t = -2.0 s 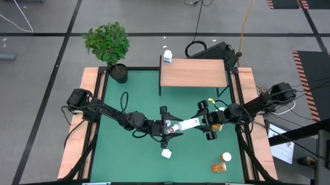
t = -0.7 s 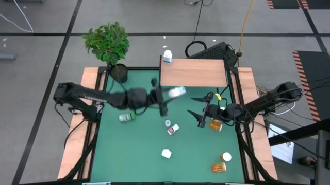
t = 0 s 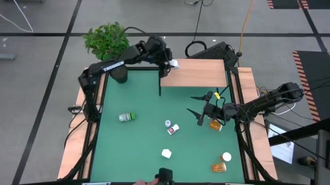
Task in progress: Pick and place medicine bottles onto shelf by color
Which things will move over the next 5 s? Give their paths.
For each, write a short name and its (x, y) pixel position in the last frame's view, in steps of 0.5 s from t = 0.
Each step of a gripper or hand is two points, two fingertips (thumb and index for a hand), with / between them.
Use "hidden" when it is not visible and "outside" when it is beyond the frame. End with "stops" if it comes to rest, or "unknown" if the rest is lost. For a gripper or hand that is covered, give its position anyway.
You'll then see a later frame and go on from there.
hand on the left: (141, 181)/(157, 179) (139, 179)/(152, 172) (140, 179)/(153, 173) (140, 179)/(153, 171) (143, 182)/(148, 172) (143, 183)/(148, 176) (143, 184)/(146, 178) outside outside outside outside
robot's left gripper: (174, 61)/(174, 67) (168, 61)/(168, 67) (168, 62)/(168, 68) (168, 62)/(168, 70) (168, 57)/(170, 65) (167, 56)/(170, 64) (167, 54)/(171, 62) (165, 59)/(170, 66) (165, 57)/(170, 64) (169, 59)/(174, 67) (170, 62)/(175, 71)

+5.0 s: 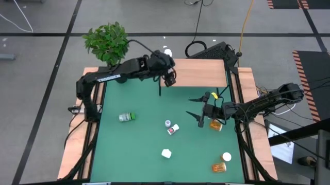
robot's left gripper: (170, 62)/(175, 71) (175, 90)/(177, 100) (174, 111)/(176, 121) (177, 112)/(179, 122) (172, 119)/(173, 128) (167, 149)/(163, 158) (172, 151)/(167, 160) (171, 151)/(167, 160) (168, 148)/(165, 158) (169, 150)/(166, 158) (169, 149)/(167, 156)
robot's right gripper: (186, 111)/(188, 100) (185, 121)/(185, 110) (190, 125)/(191, 114) (207, 124)/(209, 113) (200, 134)/(200, 123) (193, 141)/(192, 131) stops

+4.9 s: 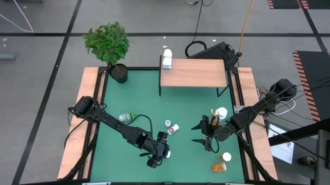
white bottle with blue label: (166, 153) (169, 141) (168, 115) (168, 89) (167, 73) (166, 74) (166, 75) (166, 75) (166, 75) (166, 74) (166, 72)
robot's left gripper: (169, 150)/(166, 157) (171, 137)/(170, 144) (172, 83)/(172, 90) (171, 67)/(172, 73) (168, 69)/(169, 75) (168, 68)/(168, 75) (168, 67)/(168, 75) (166, 66)/(168, 74) (165, 83)/(167, 91) (167, 80)/(169, 88) (168, 76)/(171, 83)

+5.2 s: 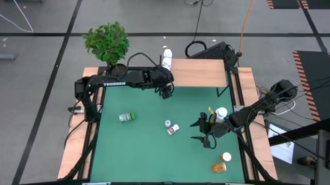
green-capped bottle: (127, 117) (127, 117) hidden hidden hidden (127, 116) (127, 115) (127, 114) (128, 106) hidden hidden
robot's left gripper: (169, 77)/(172, 85) (163, 87)/(167, 96) (154, 100)/(157, 109) (146, 101)/(150, 109) (138, 110)/(141, 117) (132, 112)/(134, 119) (133, 113)/(135, 120) (135, 109)/(137, 117) (133, 100)/(136, 110) (126, 98)/(129, 107) (130, 102)/(134, 107)
robot's right gripper: (191, 137)/(190, 127) (186, 134)/(185, 123) (183, 128)/(183, 117) stops

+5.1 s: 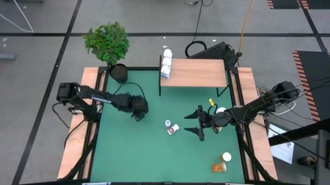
green-capped bottle: hidden (160, 120) (167, 123) (168, 128) (177, 143) (179, 146) (177, 137) (175, 125) (171, 121) (173, 121) (174, 124)
robot's left gripper: (135, 104)/(138, 109) (160, 118)/(162, 126) (166, 118)/(169, 126) (168, 122)/(170, 130) (172, 135)/(170, 150) (180, 141)/(176, 154) (180, 148)/(177, 155) (176, 123)/(179, 131) (172, 114)/(177, 121) (173, 115)/(178, 123) (183, 135)/(183, 146)
robot's right gripper: (184, 129)/(184, 119) (175, 131)/(175, 119) (168, 130)/(169, 118) (168, 130)/(168, 122) (181, 148)/(176, 142) (182, 149)/(177, 143) (181, 148)/(176, 142) (178, 129)/(177, 119) (171, 123)/(172, 113) (170, 122)/(172, 115) (181, 143)/(177, 136)

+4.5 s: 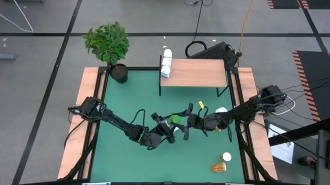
green-capped bottle: (173, 121) (174, 124) (176, 128) (176, 127) (176, 123) (180, 109) (181, 78) (181, 60) stops
robot's left gripper: (173, 115)/(178, 123) (183, 135)/(183, 146) (183, 134)/(184, 143) (175, 121)/(179, 128) (175, 120)/(180, 129) (169, 114)/(176, 127) (168, 110)/(174, 120) stops
robot's right gripper: (170, 122)/(172, 115) (181, 143)/(177, 136) (179, 141)/(175, 133) (177, 132)/(175, 121) (176, 129)/(175, 121) (181, 103)/(182, 96) (183, 70)/(184, 63) (179, 58)/(180, 53) (178, 58)/(179, 53) (178, 59)/(180, 51) (183, 66)/(183, 57)

